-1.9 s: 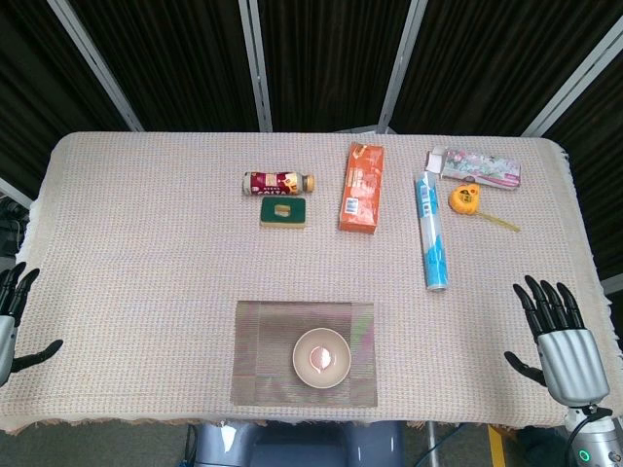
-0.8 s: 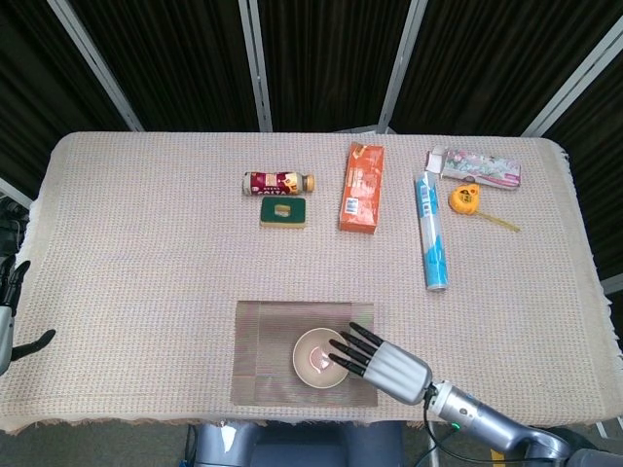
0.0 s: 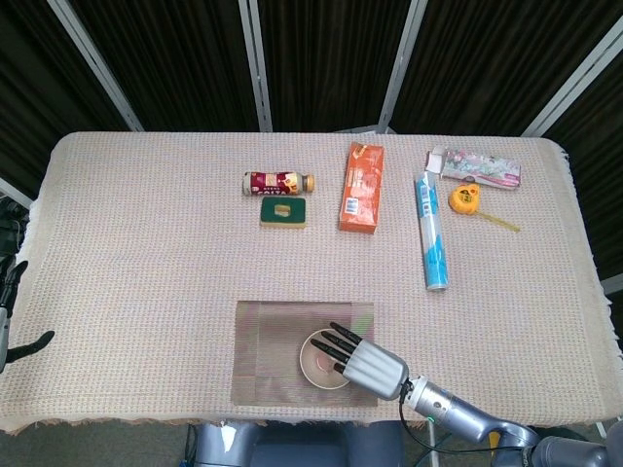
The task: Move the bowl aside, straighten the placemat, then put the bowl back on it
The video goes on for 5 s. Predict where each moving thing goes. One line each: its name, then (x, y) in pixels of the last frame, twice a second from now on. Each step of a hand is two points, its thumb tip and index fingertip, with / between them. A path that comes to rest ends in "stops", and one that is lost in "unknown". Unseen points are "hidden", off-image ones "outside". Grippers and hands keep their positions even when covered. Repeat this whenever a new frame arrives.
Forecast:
beige bowl: (328, 359) (342, 328) (448, 297) (505, 285) (496, 294) stops
left robot hand: (54, 333)/(26, 262) (55, 334)/(28, 263) (61, 339)/(36, 268) (63, 342)/(37, 270) (65, 345)/(41, 274) (95, 357)/(92, 289) (180, 393)/(194, 369) (217, 398)/(231, 383) (225, 398)/(238, 385) (231, 396)/(242, 386) (234, 394)/(243, 386)
right robot hand: (341, 374)/(335, 366) (362, 352)/(351, 340) (458, 325)/(455, 316) (512, 313)/(510, 299) (502, 331)/(497, 272) (495, 341)/(504, 271) (509, 342)/(521, 272) (511, 341)/(524, 270) stops

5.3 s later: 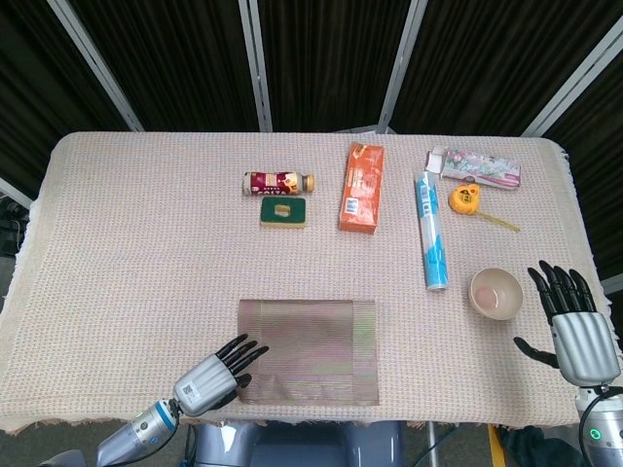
brown woven placemat: (308, 352) (309, 352) (307, 352) (309, 351) (311, 350) (311, 350) (308, 346) (295, 317) (287, 299) stops
left robot hand: (236, 394)/(243, 386) (241, 392)/(247, 384) (234, 384)/(240, 377) (240, 389)/(246, 381) (244, 391)/(249, 383) (249, 383)/(253, 377) (256, 312)/(259, 306) (226, 244)/(227, 237) (170, 243)/(160, 213) (110, 274)/(87, 205) (70, 302)/(41, 231)
right robot hand: (515, 339)/(529, 269) (516, 338)/(531, 268) (517, 338)/(531, 268) (519, 337)/(534, 267) (519, 337)/(534, 267) (519, 336)/(535, 266) (524, 333)/(541, 263) (527, 332)/(543, 262) (498, 345)/(497, 279) (451, 367)/(421, 307) (391, 386)/(344, 345)

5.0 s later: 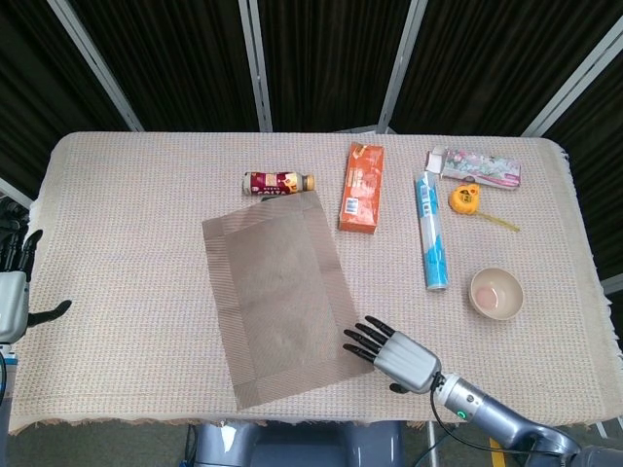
brown woven placemat: (286, 299) (286, 299) (286, 299) (287, 301) (302, 308) (331, 307) (343, 297) stops
left robot hand: (70, 302)/(41, 231) (75, 305)/(49, 234) (78, 306)/(52, 235) (79, 307)/(54, 235) (81, 308)/(57, 237) (81, 309)/(58, 238) (84, 311)/(64, 241) (103, 315)/(93, 245) (159, 321)/(168, 270) (208, 328)/(226, 293) (234, 334)/(253, 305)
right robot hand: (391, 386)/(344, 345) (373, 378)/(328, 341) (363, 371)/(326, 340) (358, 369)/(335, 349) (377, 363)/(368, 354) (409, 323)/(403, 316) (413, 276)/(389, 258) (442, 273)/(416, 229) (488, 312)/(489, 246) (507, 332)/(523, 261) (509, 332)/(524, 262)

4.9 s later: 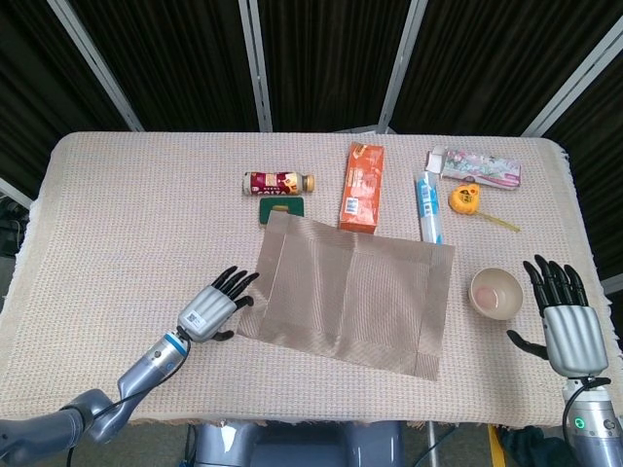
brown woven placemat: (346, 294) (346, 294) (346, 294) (348, 295) (341, 302) (319, 315) (299, 326) (287, 330) (281, 331) stops
left robot hand: (233, 334)/(251, 305) (239, 334)/(260, 306) (243, 332)/(262, 306) (249, 333)/(259, 319) (240, 340)/(247, 329) (215, 360)/(224, 348) (197, 382)/(205, 369) (183, 389)/(192, 373) (171, 381)/(189, 336) (147, 351)/(157, 285) (114, 313)/(102, 242)
right robot hand: (508, 332)/(524, 262) (510, 331)/(528, 262) (512, 331)/(530, 261) (510, 332)/(529, 262) (511, 333)/(531, 262) (511, 336)/(531, 265) (511, 337)/(531, 266) (511, 337)/(531, 266) (511, 337)/(530, 266) (503, 337)/(514, 276) (490, 336)/(489, 294)

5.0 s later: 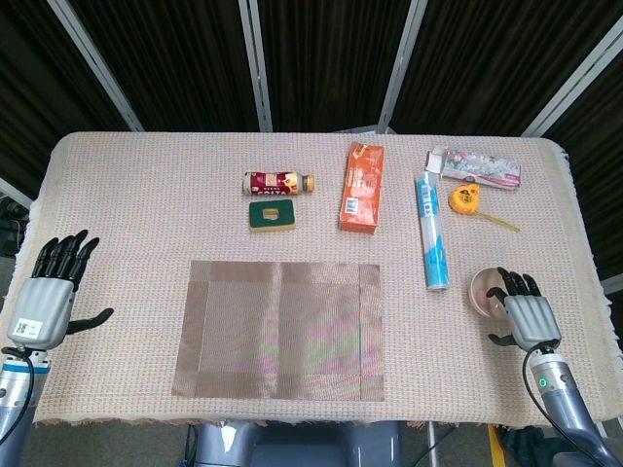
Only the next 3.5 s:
beige bowl: (496, 294) (495, 289) (479, 281) (421, 285) (338, 297) (288, 303) (280, 315) (287, 324)
left robot hand: (112, 310)/(98, 239) (106, 308)/(90, 236) (107, 308)/(89, 236) (105, 308)/(88, 236) (102, 305)/(85, 233) stops
right robot hand: (490, 336)/(488, 295) (491, 317)/(490, 306) (486, 304)/(485, 293) (443, 304)/(437, 294) (363, 311)/(355, 303) (310, 314)/(302, 306) (305, 329)/(282, 303) (316, 343)/(275, 297)

